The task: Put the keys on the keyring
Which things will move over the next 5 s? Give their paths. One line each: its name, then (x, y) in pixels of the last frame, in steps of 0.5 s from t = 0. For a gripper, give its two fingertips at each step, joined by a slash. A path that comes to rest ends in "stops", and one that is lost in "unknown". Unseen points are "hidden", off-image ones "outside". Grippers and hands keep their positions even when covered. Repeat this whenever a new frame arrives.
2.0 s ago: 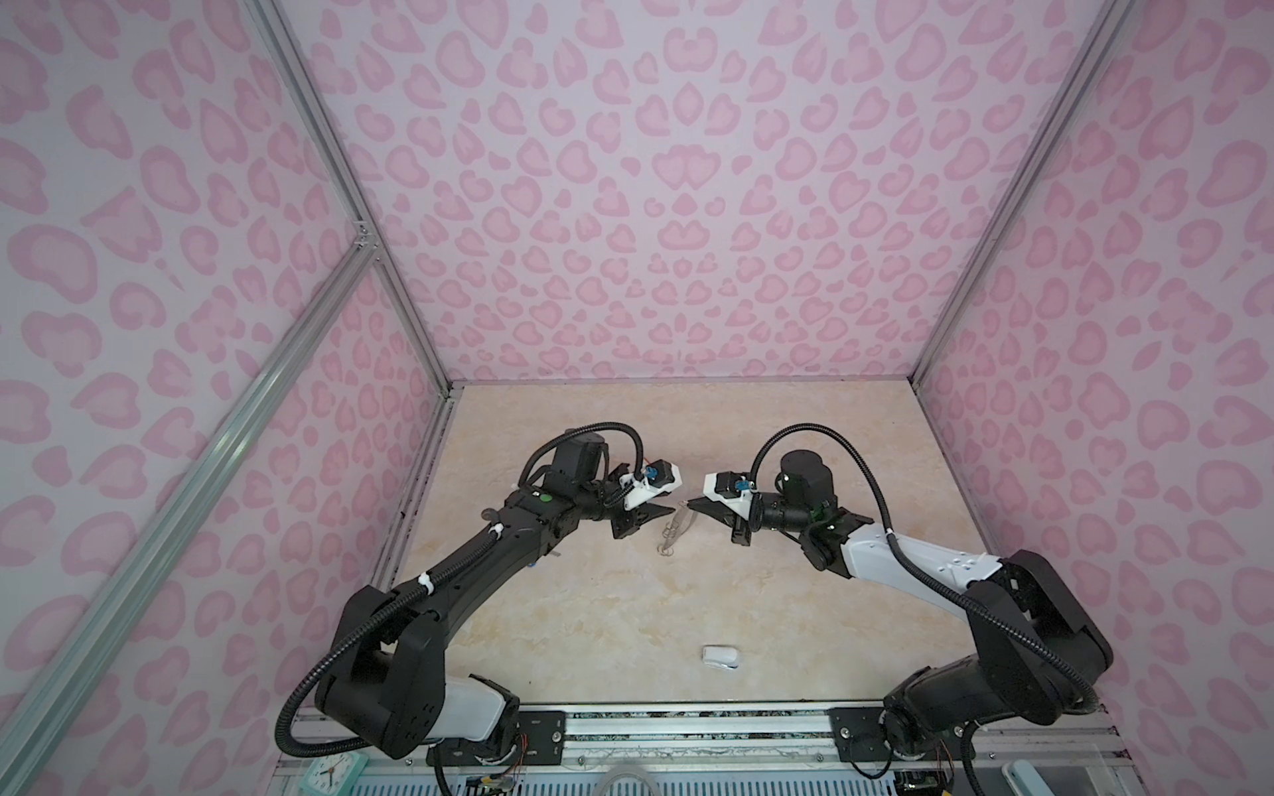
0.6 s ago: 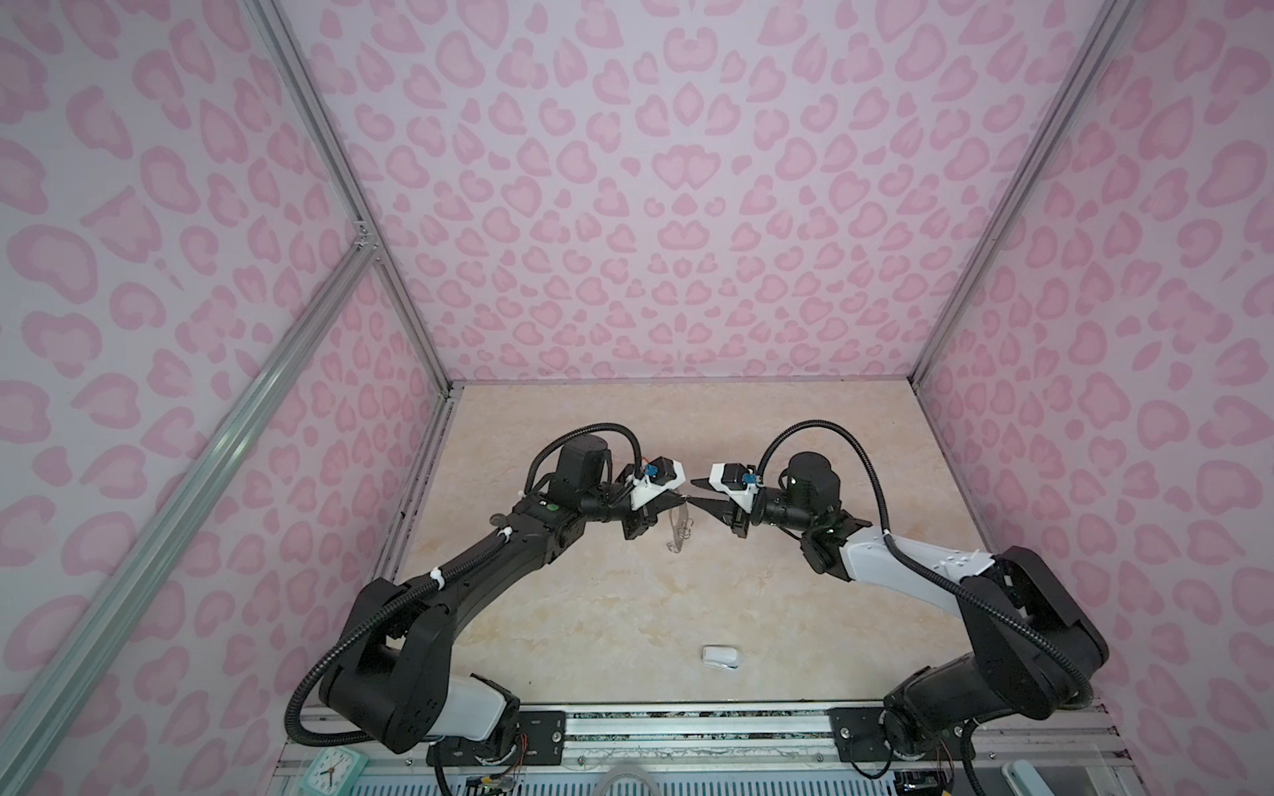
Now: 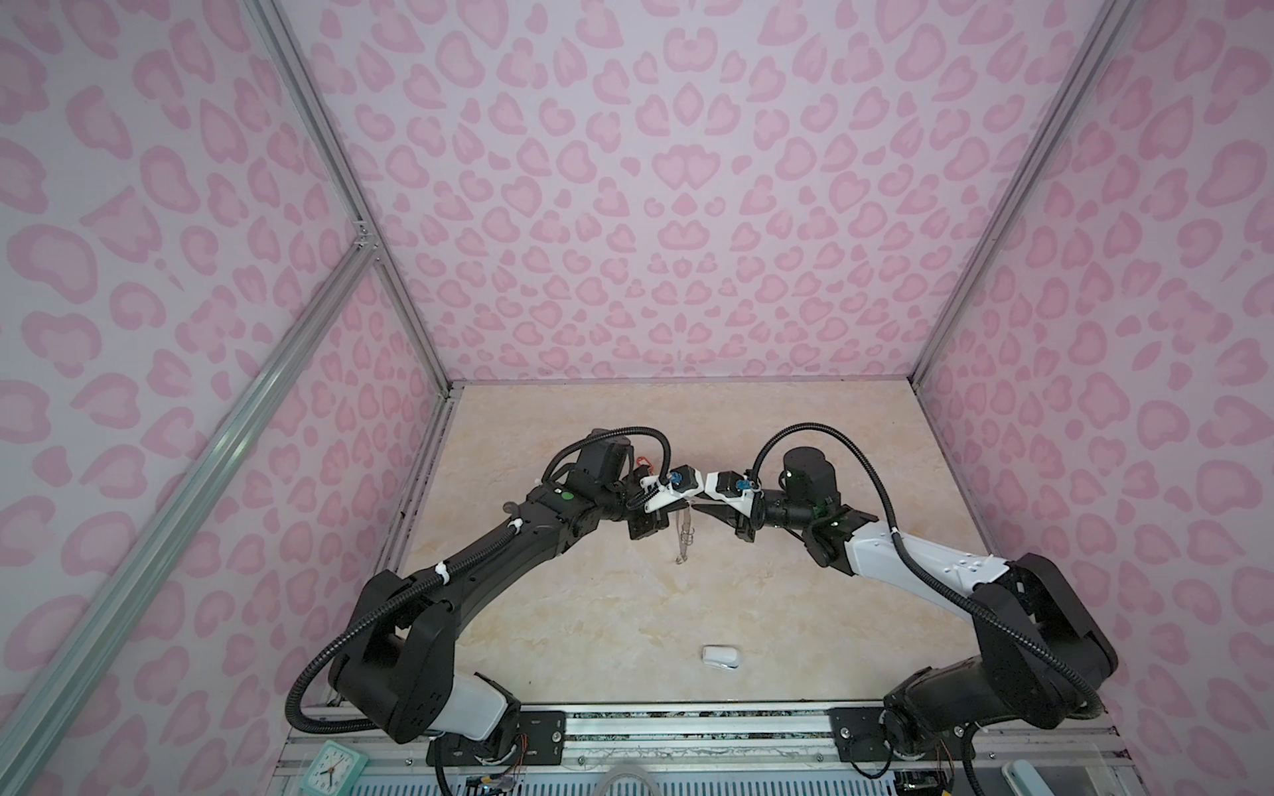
metal keyring holder: (685, 533) (691, 539) (689, 534) (689, 535) (665, 525) (637, 513) (612, 502) (614, 503) (617, 504) stops
robot's left gripper: (687, 504)/(687, 505) (688, 507)/(688, 507) (677, 504)/(679, 515) (685, 503)/(686, 509) (682, 502)/(683, 502) (631, 476)/(631, 477) (604, 477)/(604, 477) (604, 475)/(604, 475) (607, 476)/(607, 476) (616, 484)/(616, 484) (615, 484)/(616, 485)
robot's right gripper: (693, 505)/(694, 496) (691, 504)/(691, 502) (693, 503)/(694, 503) (689, 503)/(689, 503) (689, 505)/(691, 493) (680, 461)/(689, 452) (651, 465)/(664, 456) (633, 469)/(647, 459) (642, 475)/(652, 468) (678, 512)/(685, 505) (665, 513)/(674, 504)

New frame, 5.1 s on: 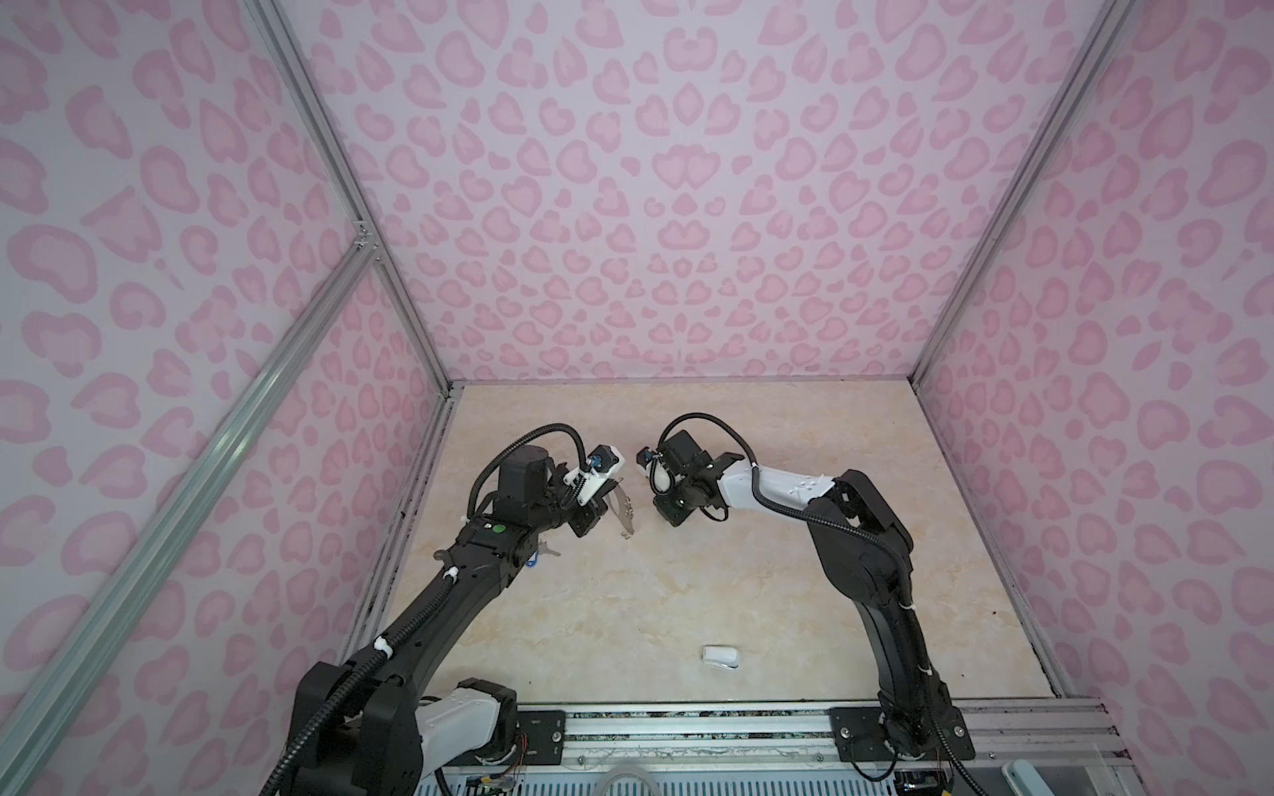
metal keyring holder: (623, 511) (621, 506) (621, 505) (621, 509) (622, 508) (623, 505) (625, 510) (636, 512) (652, 509) (659, 501) (661, 502)
robot's left gripper: (615, 483)/(615, 484) (613, 481)/(613, 482) (613, 480)/(613, 481) (613, 480)/(613, 480) (613, 480)/(614, 481) (614, 480)/(614, 480) (615, 480)/(615, 480) (631, 486)/(632, 487) (645, 472)/(645, 472) (654, 472)/(654, 473) (658, 474)/(658, 474)
robot's right gripper: (662, 510)/(671, 501) (658, 490)/(663, 483) (659, 486)/(661, 476) (652, 480)/(654, 471) (651, 478)/(652, 470) (648, 477)/(648, 474) (658, 474)/(658, 474) (680, 480)/(680, 479) (676, 496)/(676, 496) (671, 484)/(671, 483) (670, 480)/(670, 480)

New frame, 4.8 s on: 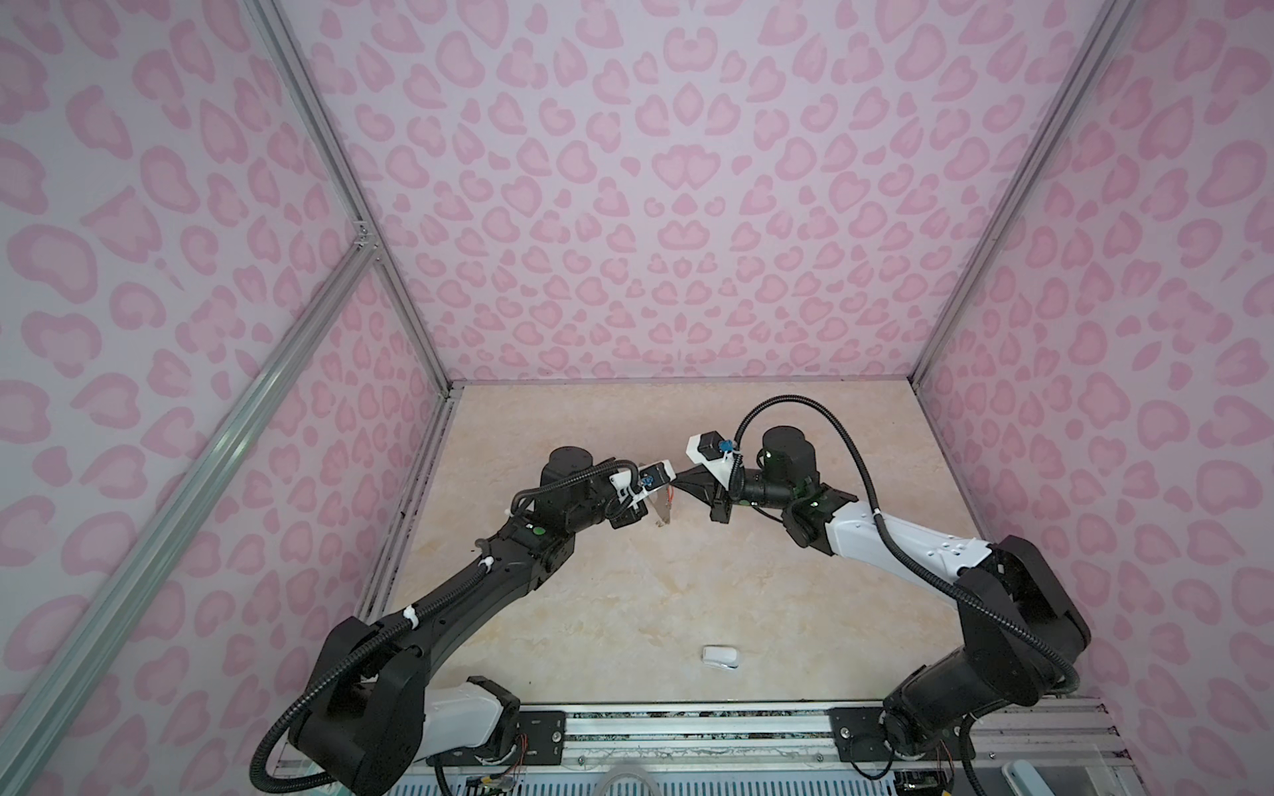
metal keyring holder: (661, 501) (661, 504) (661, 506) (662, 507) (664, 506) (665, 505) (665, 505) (666, 509) (669, 513) (672, 516) (678, 533)
robot's left gripper: (657, 474)/(658, 474) (659, 475)/(659, 475) (656, 478)/(657, 478) (657, 475)/(657, 476) (660, 470)/(660, 470) (658, 473)/(658, 474) (658, 474)/(658, 475) (663, 474)/(663, 475) (666, 486)/(666, 486) (667, 481)/(667, 482) (670, 502)/(670, 502)
robot's right gripper: (670, 480)/(670, 480) (669, 480)/(669, 480) (669, 476)/(669, 475) (669, 475)/(669, 475) (670, 469)/(671, 469) (672, 468)/(672, 468) (673, 470)/(673, 470) (675, 472)/(675, 472) (683, 471)/(684, 470) (685, 485)/(685, 485) (694, 503)/(694, 503)

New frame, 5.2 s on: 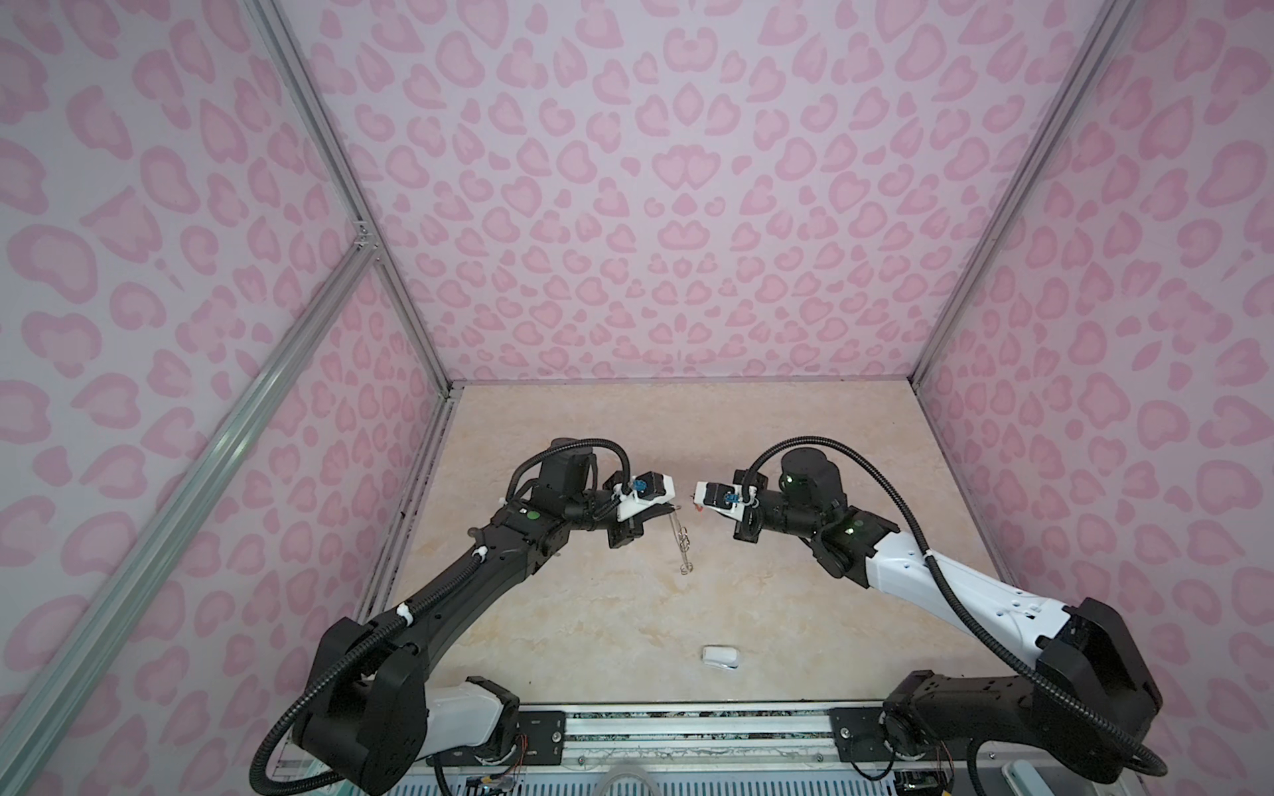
robot's right gripper: (696, 497)/(696, 497) (689, 504)/(689, 503) (685, 505)/(685, 505) (685, 514)/(685, 514) (685, 520)/(685, 520) (687, 521)/(687, 521) (685, 527)/(685, 527) (697, 536)/(696, 535) (696, 516)/(696, 516) stops

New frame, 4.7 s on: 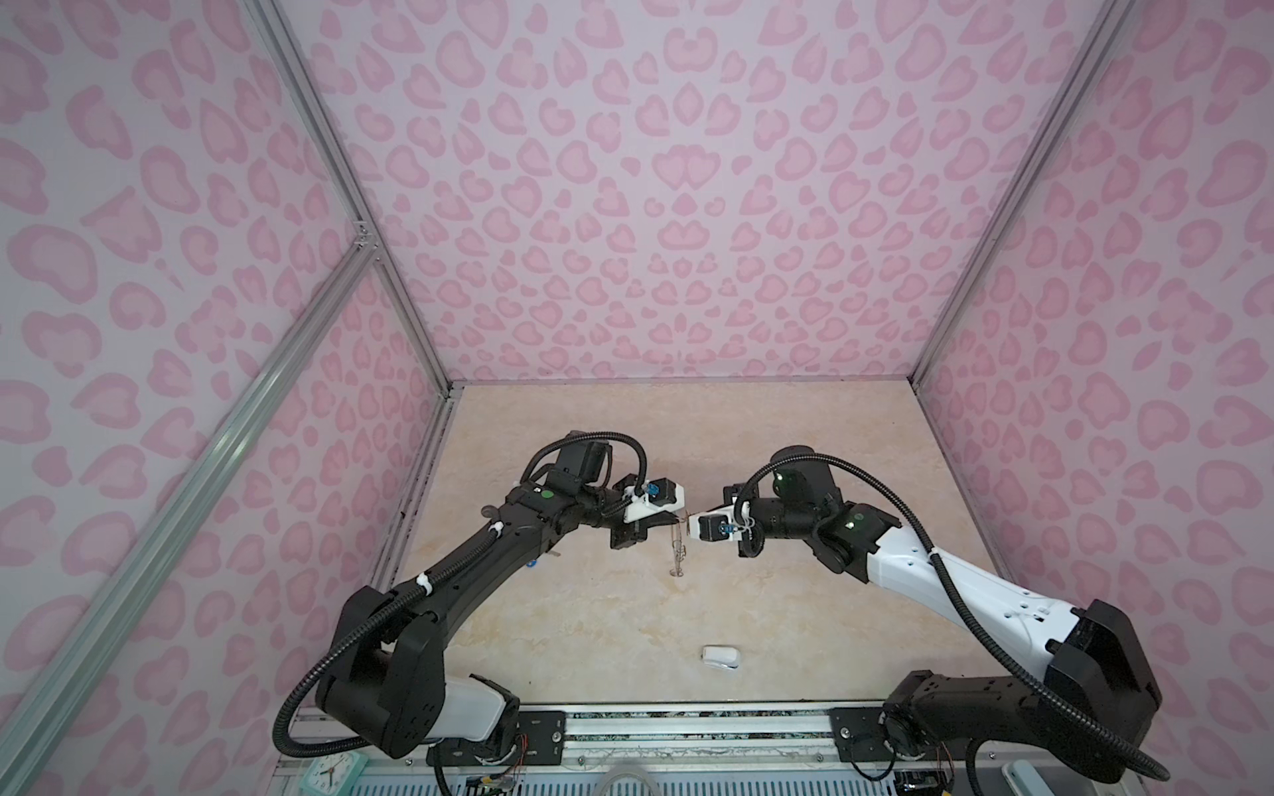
metal keyring holder: (679, 547) (680, 550) (680, 553) (681, 556) (682, 558) (680, 558) (684, 563) (684, 548) (687, 518) (687, 523) (685, 529)
key with red tag: (683, 531) (683, 534) (684, 537) (685, 539) (686, 540) (685, 542) (687, 542) (689, 531) (697, 505) (699, 503) (693, 513)
robot's left gripper: (677, 520)/(677, 521) (680, 524)/(680, 525) (682, 526)/(682, 527) (682, 528)/(682, 528) (681, 529)/(681, 529) (680, 532)/(680, 532) (681, 532)/(681, 532) (683, 516)/(683, 516) (688, 494)/(689, 495) stops
robot's right gripper: (692, 518)/(692, 518) (690, 524)/(690, 524) (691, 522)/(691, 522) (692, 530)/(692, 529) (695, 533)/(695, 533) (695, 535)/(695, 535) (696, 538)/(696, 538) (690, 523)/(690, 523) (710, 505)/(712, 496) (698, 484)/(701, 477) (693, 496)/(696, 487)

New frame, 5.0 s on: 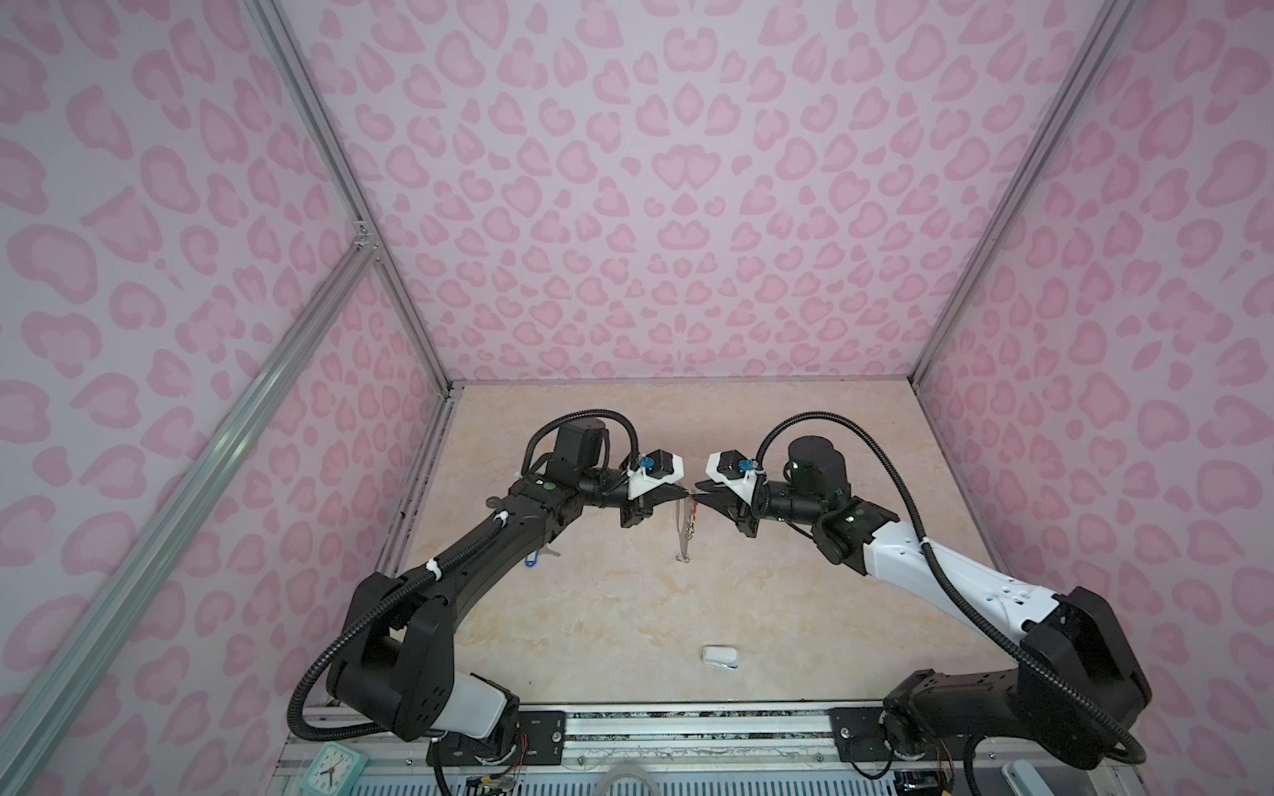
metal keyring holder: (685, 529) (683, 529) (691, 539) (696, 548) (695, 549) (690, 540) (688, 531) (692, 505) stops
key with red tag: (693, 513) (693, 513) (700, 521) (707, 527) (707, 527) (704, 525) (698, 515) (698, 496) stops
robot's left gripper: (687, 494)/(687, 494) (685, 494)/(685, 496) (678, 487)/(680, 505) (689, 491)/(691, 506) (694, 500)/(695, 514) (694, 503)/(695, 512) (696, 511)/(696, 512) (693, 474)/(693, 475) stops
robot's right gripper: (693, 496)/(696, 487) (691, 495)/(691, 495) (697, 500)/(697, 500) (703, 516)/(703, 515) (702, 517)/(702, 517) (700, 518)/(700, 518) (702, 520)/(703, 514) (704, 510)/(709, 498) (710, 480)/(716, 469) (704, 461)/(708, 453) (707, 472)/(710, 464)

